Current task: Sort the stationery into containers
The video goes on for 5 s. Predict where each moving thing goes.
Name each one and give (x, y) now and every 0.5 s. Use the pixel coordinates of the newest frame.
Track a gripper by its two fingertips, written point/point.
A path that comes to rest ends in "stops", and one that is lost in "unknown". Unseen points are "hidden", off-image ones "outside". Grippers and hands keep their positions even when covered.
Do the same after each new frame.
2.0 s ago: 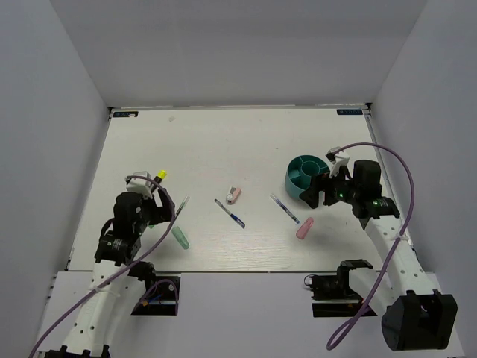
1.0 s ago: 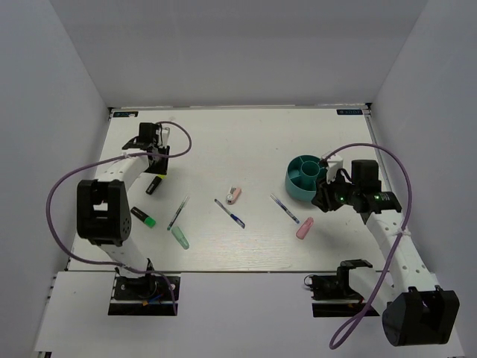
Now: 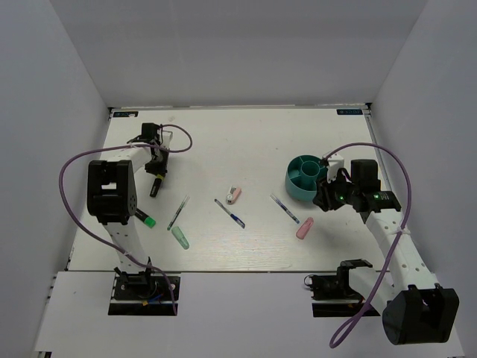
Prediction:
yellow-capped black highlighter: (157, 184) (185, 164) (269, 160) (307, 153) (317, 154) (313, 161) (311, 166) stops
robot's left gripper: (159, 174)/(163, 175) (187, 152)/(192, 152) (277, 141)/(282, 142) (310, 135)/(314, 137) (320, 134)/(324, 135) (313, 147)/(319, 149) (309, 150)/(315, 152) (214, 155)/(235, 156) (143, 219)/(158, 207) (138, 223)/(147, 210) (135, 221)/(144, 209)
robot's right gripper: (313, 200)/(321, 196) (318, 196)/(318, 196) (332, 188)/(332, 188) (336, 185)/(336, 185) (338, 184)/(338, 184) (339, 184)/(339, 184) (333, 185)/(338, 184) (304, 208)/(307, 205) (291, 219)/(296, 212) (293, 217)/(299, 210) (294, 215)/(301, 207)

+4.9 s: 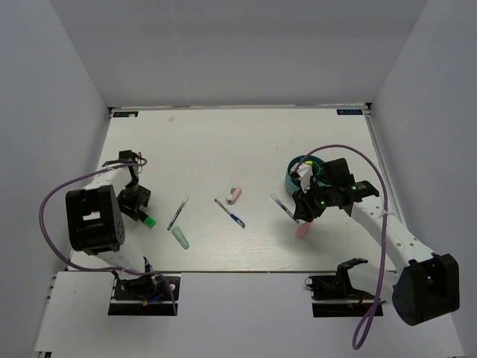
green-capped black highlighter: (143, 217) (146, 215) (203, 175) hidden hidden hidden hidden hidden hidden hidden hidden
robot's left gripper: (135, 220)/(144, 207) (138, 217)/(142, 211) (190, 170)/(197, 168) (281, 144)/(288, 147) (306, 138)/(314, 140) (307, 143)/(314, 144) (309, 148)/(316, 149) (310, 153)/(317, 155) (304, 155)/(322, 160) (211, 147)/(234, 146) (145, 222)/(169, 215)
robot's right gripper: (294, 216)/(300, 208) (296, 215)/(303, 208) (314, 198)/(314, 198) (340, 188)/(340, 188) (351, 184)/(351, 184) (353, 183)/(353, 183) (353, 183)/(353, 183) (353, 183)/(353, 183) (348, 183)/(352, 182) (298, 196)/(301, 192) (237, 196)/(248, 193)

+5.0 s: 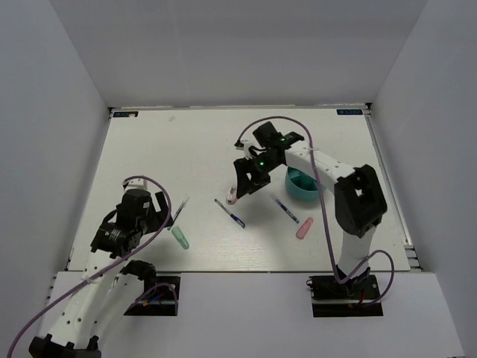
pink mini stapler: (233, 195) (233, 195) (234, 195) (233, 195) (232, 195) (247, 187) (272, 178) (305, 179) stops
robot's right gripper: (237, 196)/(248, 193) (233, 191)/(242, 191) (233, 190)/(241, 191) (234, 191)/(239, 191) (234, 190)/(236, 190) (241, 173)/(242, 172) (274, 172)/(276, 171) (312, 176)/(314, 176) stops

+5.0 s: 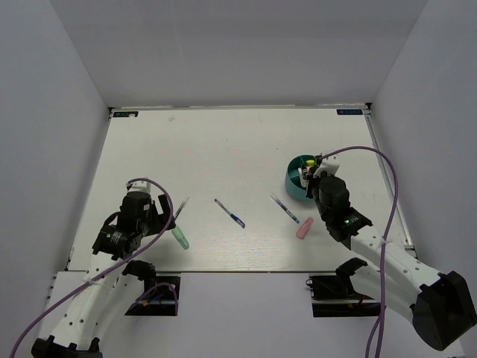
clear green pen: (178, 213) (178, 213) (178, 213) (178, 213) (178, 213) (178, 213) (178, 213) (178, 213) (178, 213) (201, 186) (266, 159)
translucent green case: (180, 237) (180, 237) (180, 237) (180, 237) (180, 237) (180, 237) (180, 237) (180, 237) (194, 242) (199, 244) (200, 244)
robot's left gripper: (148, 224)/(172, 218) (148, 224)/(172, 218) (148, 224)/(172, 218) (148, 224)/(172, 218) (148, 223)/(172, 218) (153, 223)/(170, 219) (160, 221)/(174, 219) (173, 204)/(184, 204) (180, 203)/(181, 203) (187, 186)/(188, 186) (277, 140)/(279, 141)
robot's right gripper: (309, 174)/(311, 173) (309, 176)/(311, 176) (309, 175)/(311, 175) (308, 177)/(310, 177) (304, 179)/(314, 178) (305, 173)/(306, 173) (272, 206)/(275, 202) (273, 210)/(276, 206) (273, 210)/(276, 206) (279, 202)/(279, 202) (322, 164)/(322, 164)

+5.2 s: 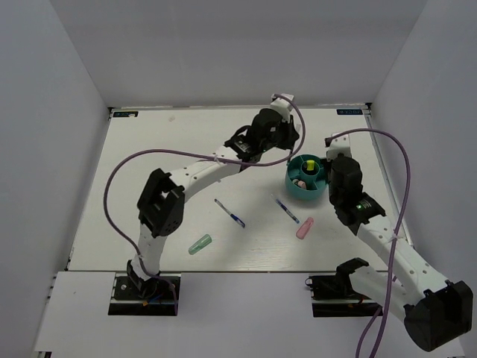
clear green pen: (291, 151) (295, 158) (297, 163) stops
clear blue pen: (285, 208) (285, 208) (285, 208) (285, 208) (285, 208) (285, 208) (285, 208) (284, 209) (282, 212) (267, 222) (266, 216)
robot's left gripper: (295, 134)/(297, 134) (299, 142)/(301, 142) (290, 148)/(300, 151) (238, 164)/(252, 160) (251, 188)/(261, 182) (273, 195)/(282, 188) (273, 202)/(280, 197) (274, 203)/(280, 199) (269, 210)/(275, 206) (255, 216)/(260, 213) (257, 214)/(259, 213)
robot's right gripper: (338, 160)/(338, 160) (346, 158)/(346, 158) (344, 159)/(344, 159) (323, 173)/(323, 173) (310, 183)/(313, 182) (313, 182)/(316, 180) (316, 179)/(319, 178) (319, 176)/(322, 175) stops

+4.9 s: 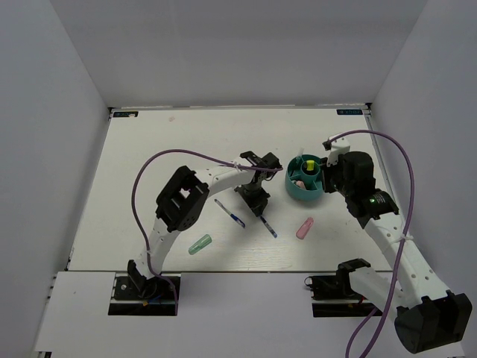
pink mini stapler: (300, 184) (300, 184) (300, 184) (300, 184) (300, 184) (300, 184) (300, 184) (301, 185) (302, 185) (306, 186) (310, 186)
clear blue pen: (265, 222) (269, 194) (286, 166) hidden hidden hidden hidden hidden hidden hidden hidden
robot's left gripper: (257, 215)/(259, 213) (259, 195)/(261, 194) (286, 144)/(289, 144) (300, 129)/(303, 130) (296, 140)/(299, 141) (298, 144)/(301, 145) (293, 148)/(303, 150) (294, 153)/(297, 154) (288, 156)/(299, 159) (287, 158)/(299, 161) (284, 162)/(295, 165)
robot's right gripper: (320, 174)/(323, 173) (320, 174)/(323, 173) (320, 175)/(323, 174) (324, 174)/(327, 173) (326, 175)/(330, 174) (328, 174)/(331, 174) (327, 175)/(332, 174) (323, 176)/(330, 174) (324, 176)/(331, 174) (323, 176)/(323, 176) (312, 160)/(312, 160)

